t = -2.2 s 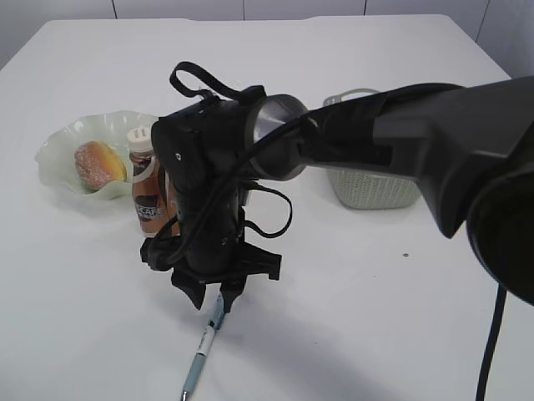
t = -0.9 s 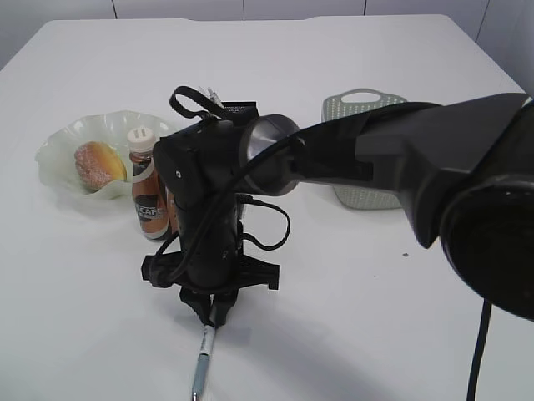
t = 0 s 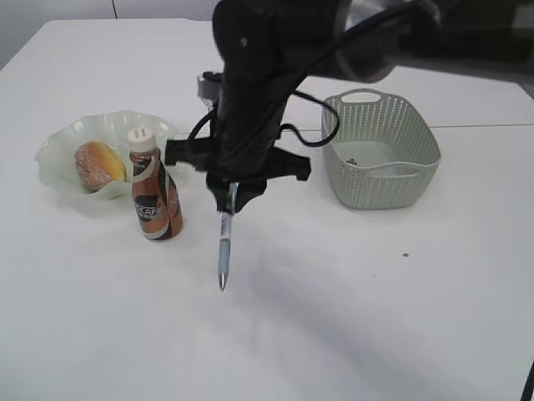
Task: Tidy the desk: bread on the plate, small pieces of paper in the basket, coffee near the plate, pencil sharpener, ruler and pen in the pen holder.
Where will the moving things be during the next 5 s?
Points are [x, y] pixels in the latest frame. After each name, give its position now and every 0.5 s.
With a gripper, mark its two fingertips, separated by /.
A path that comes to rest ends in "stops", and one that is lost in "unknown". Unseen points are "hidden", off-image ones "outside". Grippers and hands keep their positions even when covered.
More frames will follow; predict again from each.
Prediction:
blue and white pen: [226, 235] [245, 158] [265, 80] [268, 68] [266, 76] [262, 84] [256, 92] [253, 99] [253, 106] [253, 110] [253, 112]
robot's right gripper: [220, 211]/[229, 212] [272, 97]/[280, 99] [279, 26]/[286, 29] [275, 31]/[281, 34] [278, 43]/[284, 46] [281, 49]/[287, 52] [270, 59]/[276, 62] [262, 63]/[268, 65] [259, 64]/[266, 66] [253, 63]/[271, 68] [250, 73]/[270, 78]

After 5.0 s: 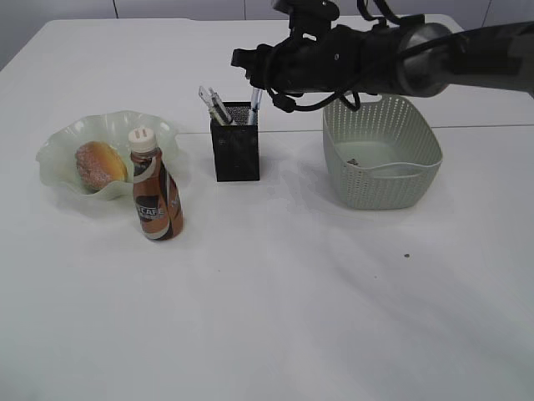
robot's right gripper: [250, 73]/[270, 78] [251, 90]/[273, 91] [296, 145]/[315, 142] [371, 140]/[389, 139] [413, 136]/[433, 134] [465, 129]/[489, 126] outside outside outside stops

